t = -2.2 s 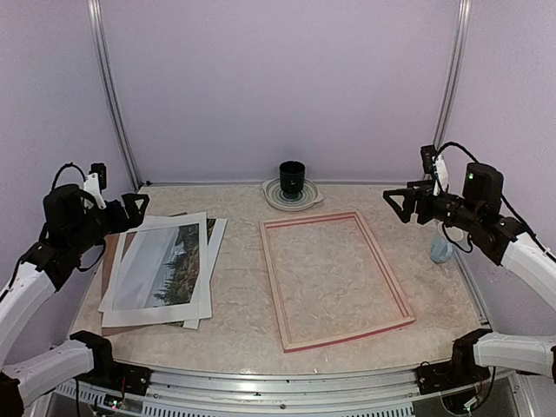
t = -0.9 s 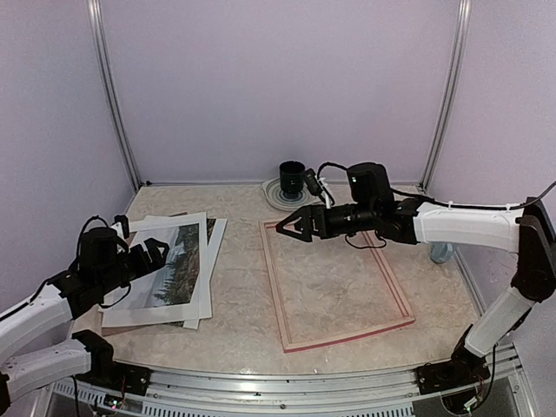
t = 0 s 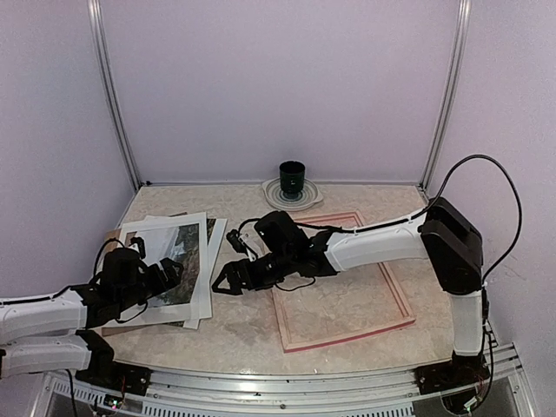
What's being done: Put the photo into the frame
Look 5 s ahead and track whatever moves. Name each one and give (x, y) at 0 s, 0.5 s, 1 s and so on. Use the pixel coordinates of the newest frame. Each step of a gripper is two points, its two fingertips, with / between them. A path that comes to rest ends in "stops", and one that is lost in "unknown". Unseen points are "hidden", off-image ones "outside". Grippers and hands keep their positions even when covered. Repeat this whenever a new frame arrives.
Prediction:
robot's left gripper: (157, 279)/(182, 266) (170, 286)/(196, 275) (187, 287)/(212, 277) (164, 264)/(188, 249) (149, 277)/(172, 260) (150, 287)/(173, 270) (153, 288)/(175, 271) (158, 289)/(179, 272) stops
robot's right gripper: (214, 289)/(237, 286) (210, 296)/(234, 292) (211, 295)/(237, 292) (210, 297)/(235, 295) (190, 298)/(214, 298) (194, 300)/(218, 302) (193, 299)/(213, 304) (199, 301)/(212, 307) (205, 303)/(211, 308) (205, 303)/(207, 305) (213, 306)/(213, 306)

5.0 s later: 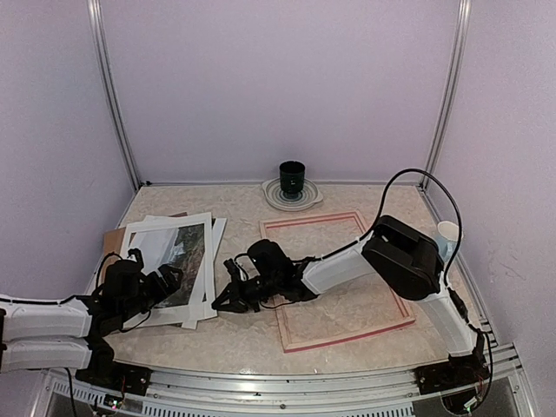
white mat board: (167, 268) (181, 265) (184, 264) (188, 263) (192, 262) stops
clear plastic sheet: (167, 268) (180, 265) (183, 264) (187, 264) (191, 263) stops
robot's left gripper: (159, 288)/(181, 272) (159, 285)/(181, 270) (162, 283)/(185, 269) (160, 284)/(184, 269) (158, 282)/(182, 267) (156, 284)/(180, 270) (156, 286)/(181, 272) (160, 291)/(184, 278) (165, 292)/(189, 279) (166, 293)/(190, 280) (171, 293)/(195, 281)
robot's right gripper: (215, 305)/(215, 306) (229, 303)/(229, 303) (237, 300)/(237, 300) (240, 297)/(240, 297) (242, 292)/(255, 296) (221, 298)/(238, 302) (221, 311)/(239, 319) (216, 313)/(235, 322) (213, 310)/(231, 322) (214, 309)/(233, 322) (211, 305)/(231, 319)

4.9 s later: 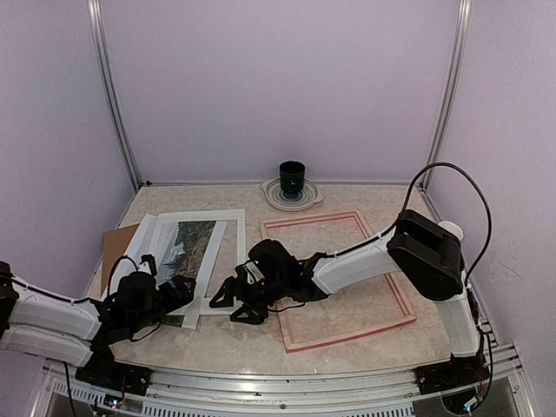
robot's left gripper: (171, 293)/(194, 281) (174, 293)/(198, 281) (170, 289)/(196, 279) (185, 270)/(214, 275) (216, 269)/(249, 298) (213, 280)/(237, 314) (217, 303)/(236, 338) (221, 298)/(239, 332) (216, 296)/(235, 329) (200, 293)/(231, 318) (160, 274)/(198, 274)
robot's right gripper: (211, 306)/(231, 319) (211, 297)/(225, 313) (213, 289)/(228, 301) (240, 267)/(259, 265) (273, 261)/(294, 251) (278, 259)/(299, 248) (274, 268)/(293, 259) (272, 270)/(292, 261) (272, 271)/(291, 261) (268, 281)/(286, 265) (242, 321)/(251, 290)

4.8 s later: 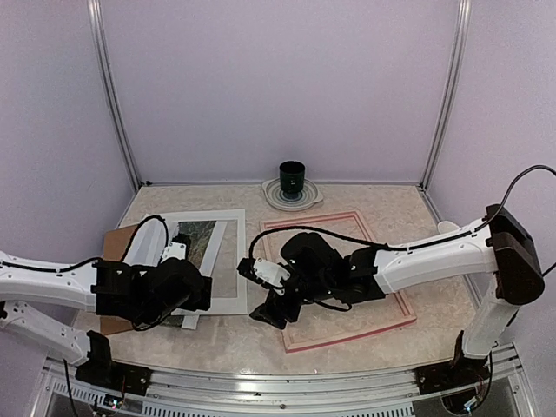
robot's left gripper: (172, 277)/(211, 283) (142, 275)/(175, 266) (140, 279)/(170, 266) (144, 286)/(172, 272) (149, 293)/(175, 281) (152, 294)/(177, 284) (154, 294)/(179, 285) (155, 294)/(179, 285) (155, 294)/(180, 285) (159, 276)/(189, 269) (158, 270)/(188, 267)
robot's right gripper: (252, 316)/(264, 286) (214, 339)/(215, 309) (211, 333)/(208, 309) (212, 324)/(209, 301) (212, 322)/(208, 300) (212, 321)/(209, 299) (214, 315)/(211, 292) (212, 306)/(210, 286) (212, 302)/(212, 296) (218, 302)/(218, 300) (229, 283)/(229, 282)

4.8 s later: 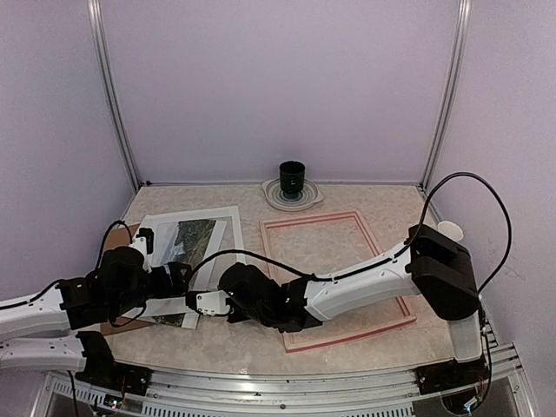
clear plastic sheet: (196, 258) (205, 260) (214, 262) (227, 266) (245, 271) (265, 272) (280, 272) (287, 271) stops
robot's left gripper: (160, 271)/(190, 268) (159, 273)/(190, 269) (164, 278)/(195, 273) (164, 282)/(194, 277) stops
robot's right gripper: (222, 288)/(222, 287) (236, 291)/(236, 290) (251, 293)/(251, 293) (259, 303)/(258, 303) (274, 303)/(274, 302) (300, 317)/(299, 315) (315, 335)/(312, 303) (313, 291)/(333, 250) (360, 221)/(390, 215) (370, 240)/(395, 239) (373, 257)/(392, 257)

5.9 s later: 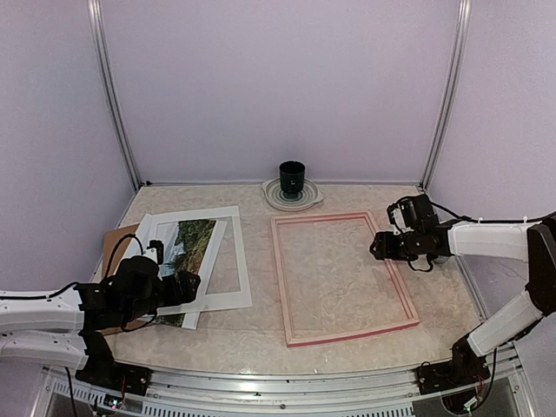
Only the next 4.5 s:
pink wooden picture frame: (337, 274) (334, 274) (328, 275) (314, 275) stops
clear plastic sheet: (288, 271) (285, 271) (280, 270) (266, 268) stops
robot's left gripper: (169, 284)/(199, 279) (170, 284)/(199, 279) (171, 284)/(200, 279) (172, 283)/(202, 278) (166, 264)/(195, 257) (180, 259)/(208, 254) (187, 263)/(214, 260) (192, 274)/(217, 272) stops
robot's right gripper: (372, 249)/(392, 250) (380, 257)/(399, 258) (377, 267)/(386, 267) (365, 273)/(374, 272) (361, 236)/(381, 237) (319, 250)/(337, 254) (294, 256)/(311, 265) (283, 259)/(297, 270) (277, 258)/(288, 269) (271, 259)/(280, 272)

